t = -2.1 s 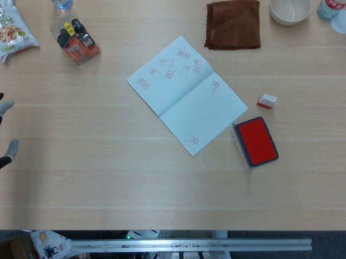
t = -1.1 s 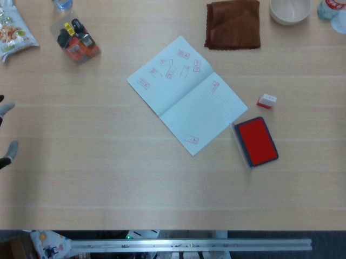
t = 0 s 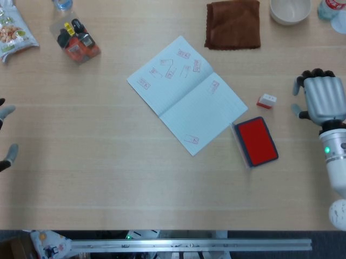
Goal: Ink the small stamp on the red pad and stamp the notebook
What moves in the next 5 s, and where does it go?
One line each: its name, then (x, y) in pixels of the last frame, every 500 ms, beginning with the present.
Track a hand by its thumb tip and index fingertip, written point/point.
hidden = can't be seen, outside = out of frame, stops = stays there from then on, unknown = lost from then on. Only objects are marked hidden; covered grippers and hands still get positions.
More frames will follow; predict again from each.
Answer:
small white and red stamp: (267, 101) (267, 101) (267, 101) (267, 100) (267, 99) (266, 98) (265, 98) (261, 103) (258, 116) (256, 128) (254, 130)
left robot hand: (15, 146)/(14, 107) (13, 146)/(11, 108) (11, 146)/(10, 108) (9, 147)/(8, 108) (7, 147)/(5, 108) (5, 147)/(3, 108) (4, 146)/(1, 108) (4, 147)/(1, 109) stops
right robot hand: (294, 106)/(295, 94) (282, 103)/(282, 92) (273, 103)/(273, 92) (271, 102)/(272, 93) (271, 101)/(272, 92) (269, 100)/(270, 92) (267, 99)/(268, 91) (263, 104)/(263, 96) (261, 118)/(259, 109) (259, 130)/(256, 122) (257, 132)/(253, 124)

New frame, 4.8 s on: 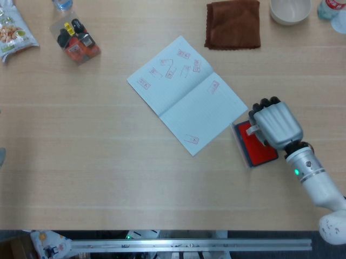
small white and red stamp: (254, 130) (254, 130) (255, 125) (248, 109) (234, 101) (226, 102) (225, 102) (225, 102) (226, 101) (235, 90) (269, 95)
right robot hand: (257, 132)/(253, 124) (256, 132)/(253, 124) (257, 127)/(254, 119) (252, 111)/(249, 103) (238, 104)/(235, 95) (230, 103)/(227, 96) (228, 103)/(224, 96) (228, 103)/(224, 96) (229, 102)/(226, 95) (238, 93)/(237, 84) (272, 98)/(271, 89)

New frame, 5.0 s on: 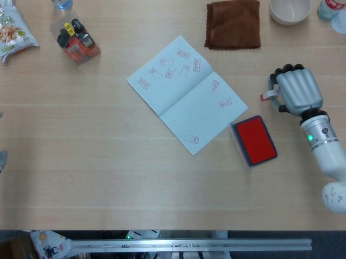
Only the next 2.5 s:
small white and red stamp: (269, 95) (272, 103) (271, 103) stops
left robot hand: (5, 151)/(2, 114) (5, 152)/(2, 115) (5, 152)/(2, 115) (5, 152)/(2, 114) (5, 149)/(2, 111) (6, 145)/(3, 106)
right robot hand: (272, 98)/(271, 89) (275, 105)/(274, 97) (274, 104)/(273, 96) (276, 101)/(273, 91) (291, 95)/(286, 82) (330, 88)/(327, 79)

